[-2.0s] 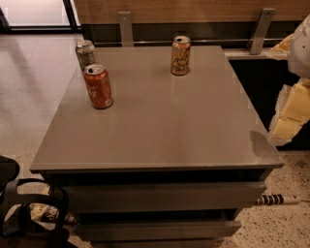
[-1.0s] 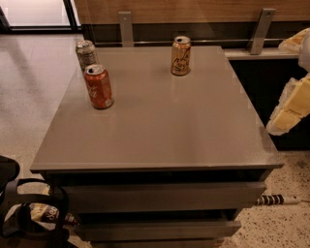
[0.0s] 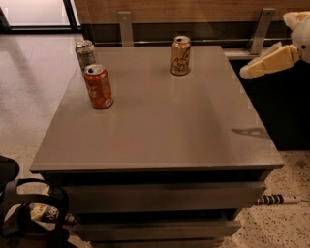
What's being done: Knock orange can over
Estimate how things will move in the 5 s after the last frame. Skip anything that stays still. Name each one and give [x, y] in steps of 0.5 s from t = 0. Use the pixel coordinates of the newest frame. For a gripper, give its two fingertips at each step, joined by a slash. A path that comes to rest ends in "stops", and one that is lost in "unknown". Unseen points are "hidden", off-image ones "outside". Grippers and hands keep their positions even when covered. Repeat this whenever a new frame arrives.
robot gripper: [243, 73]/[286, 17] [240, 70]/[282, 17] [232, 60]/[272, 16] [218, 60]/[253, 24] [204, 60]/[234, 32] [190, 61]/[218, 38] [177, 64]/[205, 41] [174, 65]/[203, 42] [172, 65]/[201, 43] [172, 60]/[187, 47] [172, 58]/[181, 49]

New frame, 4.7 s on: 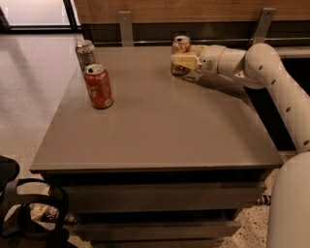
orange can: [181, 56] [180, 56] [178, 56] [180, 54] [190, 49] [197, 47] [201, 50] [202, 55] [195, 62] [187, 68] [183, 71]
robot gripper: [172, 59]/[182, 49] [172, 58]/[180, 49] [171, 58]/[179, 49] [173, 57]/[180, 47] [183, 52]/[189, 43] [189, 51]/[194, 40] [194, 54]/[198, 44] [194, 61]/[198, 50] [187, 69]/[192, 57] [180, 75]/[185, 63] [177, 78]/[182, 65]

